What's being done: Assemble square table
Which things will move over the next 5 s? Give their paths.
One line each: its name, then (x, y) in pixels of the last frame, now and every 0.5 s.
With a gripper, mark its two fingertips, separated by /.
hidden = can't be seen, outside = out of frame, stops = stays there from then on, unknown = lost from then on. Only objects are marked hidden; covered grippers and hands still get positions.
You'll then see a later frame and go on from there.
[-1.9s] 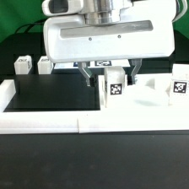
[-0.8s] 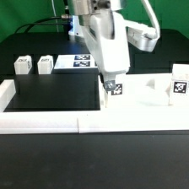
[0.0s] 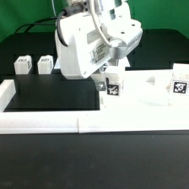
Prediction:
gripper: (111, 81)/(105, 87) (115, 78)/(102, 91) (122, 59)/(109, 71) (122, 60)/(109, 73) (124, 59)/(118, 69) (116, 59)/(127, 65) (105, 60)/(135, 59) (95, 64)/(132, 60) (90, 69)/(125, 64) (85, 90)/(118, 88) (86, 98)/(112, 97)

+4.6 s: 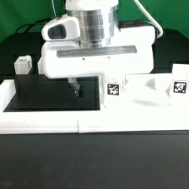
white square tabletop: (143, 95) (143, 95) (141, 95) (141, 95) (133, 93) (122, 89) (109, 87) (102, 86) (110, 86) (120, 86) (111, 88)
white table leg: (114, 87) (114, 87) (111, 87) (111, 87) (106, 85) (107, 82) (110, 78) (115, 75) (133, 74) (150, 73) (143, 70)
white table leg: (180, 85) (180, 85) (177, 85) (177, 85) (168, 81) (159, 73) (147, 65) (136, 61) (137, 58) (137, 57) (121, 56)
gripper: (84, 95)/(117, 93) (88, 98)/(110, 97) (97, 97)/(100, 97) (97, 97)/(100, 97) (91, 96)/(94, 96) (81, 96)/(84, 96) (80, 96)/(82, 95) (86, 99)/(88, 98) (99, 100)/(99, 98) (122, 102)/(122, 100) (130, 102)/(128, 101)

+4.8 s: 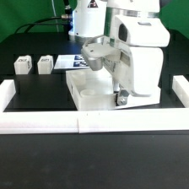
white square tabletop: (112, 88) (108, 89) (101, 90) (101, 93) (95, 96) (110, 94) (127, 92) (132, 93) (131, 96) stops
white table leg: (144, 71) (143, 69) (138, 65) (139, 64) (119, 66) (132, 64) (148, 61) (153, 62) (151, 65) stops
white table leg: (125, 56) (114, 56) (96, 57) (90, 61) (68, 66) (80, 63) (95, 59) (100, 61) (97, 66) stops
gripper: (120, 102)/(119, 101) (131, 102)/(129, 101) (136, 101)/(133, 100) (139, 101)/(136, 100) (136, 99)/(133, 99) (148, 98)/(145, 98) (168, 95)/(164, 94) (169, 97)/(164, 96) (170, 100)/(139, 92) (169, 100)/(138, 92) (170, 96)/(138, 87)

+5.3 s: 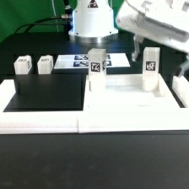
gripper: (172, 71)/(139, 58) (148, 52)/(116, 37) (128, 42)/(106, 28) (78, 37)/(76, 24) (75, 36)/(82, 27) (36, 43)/(59, 37) (37, 42)/(64, 40) (24, 50)/(52, 50) (26, 52)/(53, 51) (32, 61)/(58, 60) (35, 63)/(60, 61)

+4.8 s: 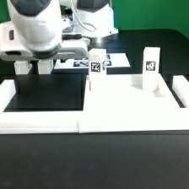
white table leg: (45, 65) (46, 65) (49, 64) (49, 61) (46, 48) (41, 36) (57, 38) (86, 36) (84, 34) (96, 37) (148, 43)
gripper: (33, 61)/(59, 60) (36, 64)/(60, 63) (43, 64)/(54, 63) (43, 59)/(54, 58) (38, 38)/(50, 37) (34, 35)/(48, 34) (41, 37)/(56, 37) (74, 32)/(90, 32) (76, 28)/(92, 29) (77, 33)/(94, 33) (136, 39)/(154, 36)

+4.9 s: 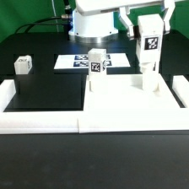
white square tabletop: (130, 96) (130, 96) (130, 96) (130, 96) (130, 96) (131, 96) (137, 95) stops
white table leg: (151, 65) (151, 65) (151, 65) (151, 65) (151, 65) (148, 64) (155, 65) (157, 65) stops
white table leg: (97, 66) (97, 66) (97, 66) (97, 66) (97, 67) (95, 67) (101, 67) (103, 67) stops
white table leg: (149, 43) (144, 44) (155, 54) (162, 64) (163, 75) (166, 81) (171, 83) stops
gripper: (130, 40)/(148, 37) (134, 40)/(152, 38) (142, 48)/(159, 46) (151, 62)/(168, 60) (152, 69)/(169, 67) (156, 75)/(173, 73) (162, 78)/(179, 76) (155, 80)/(186, 76) (152, 80)/(187, 76) (152, 73)/outside (154, 78)/outside

